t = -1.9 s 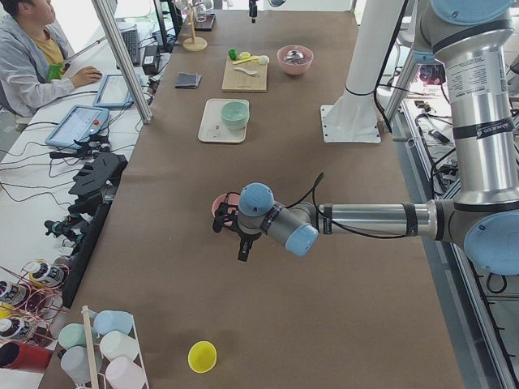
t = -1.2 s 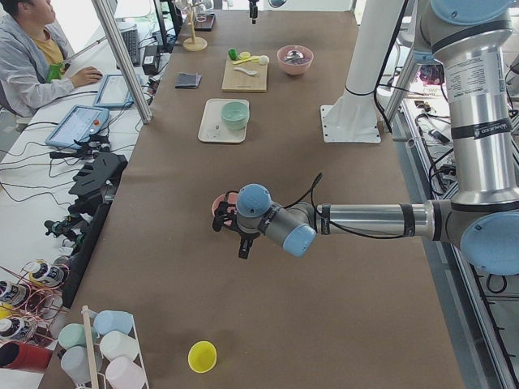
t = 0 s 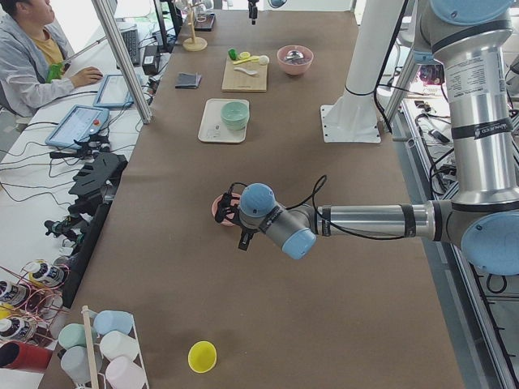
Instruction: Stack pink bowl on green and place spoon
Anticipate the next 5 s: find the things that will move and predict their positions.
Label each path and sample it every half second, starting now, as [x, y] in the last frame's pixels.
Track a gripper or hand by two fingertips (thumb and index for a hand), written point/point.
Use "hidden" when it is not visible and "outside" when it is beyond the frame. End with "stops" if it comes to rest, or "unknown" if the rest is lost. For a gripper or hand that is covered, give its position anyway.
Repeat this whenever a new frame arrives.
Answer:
small pink bowl: [226, 209] [226, 209] [226, 209] hidden hidden hidden hidden [229, 100] [231, 104] [233, 108] [234, 109]
left gripper: [242, 250]/[244, 241] [236, 244]/[237, 236] [229, 238]/[231, 230] [223, 215]/[225, 207] [217, 183]/[219, 176] [212, 152]/[214, 146] [221, 135]/[223, 129] [231, 119]/[232, 113] [235, 116]/[236, 110] [238, 121]/[239, 114] [238, 121]/[239, 114]
right gripper: [253, 24]/[254, 21] [252, 25]/[253, 22] [252, 26]/[252, 23] [249, 35]/[250, 31] [245, 46]/[246, 42] [242, 58]/[243, 54] [244, 62]/[245, 58] [246, 66]/[247, 62] [246, 69]/[247, 65] [245, 71]/[246, 68] [244, 72]/[245, 69]

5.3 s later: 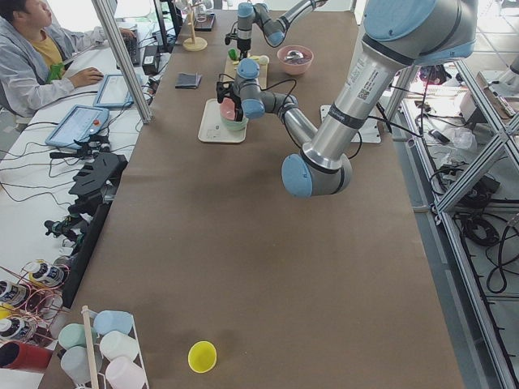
white spoon: hidden hidden [233, 86] [230, 93] [227, 99] [229, 106] stops
left gripper: [238, 121]/[239, 114] [239, 124]/[240, 117] [242, 140]/[243, 132] [237, 148]/[238, 140] [231, 157]/[233, 149] [223, 180]/[226, 172] [226, 230]/[229, 222] [230, 259]/[233, 250] [234, 272]/[237, 263] [237, 278]/[239, 269] [237, 280]/[240, 271]
right gripper: [243, 72]/[244, 70] [241, 72]/[242, 70] [232, 85]/[233, 83] [228, 92]/[230, 89] [225, 88]/[227, 86] [225, 49]/[226, 45] [228, 26]/[229, 23] [230, 16]/[231, 13] stops

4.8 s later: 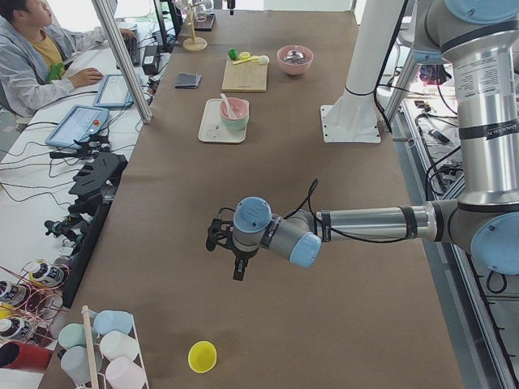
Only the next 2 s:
hand on the left: [95, 72]/[102, 75] [95, 72]/[102, 75] [95, 72]/[102, 75] [84, 68]/[90, 71] [66, 61]/[71, 65]

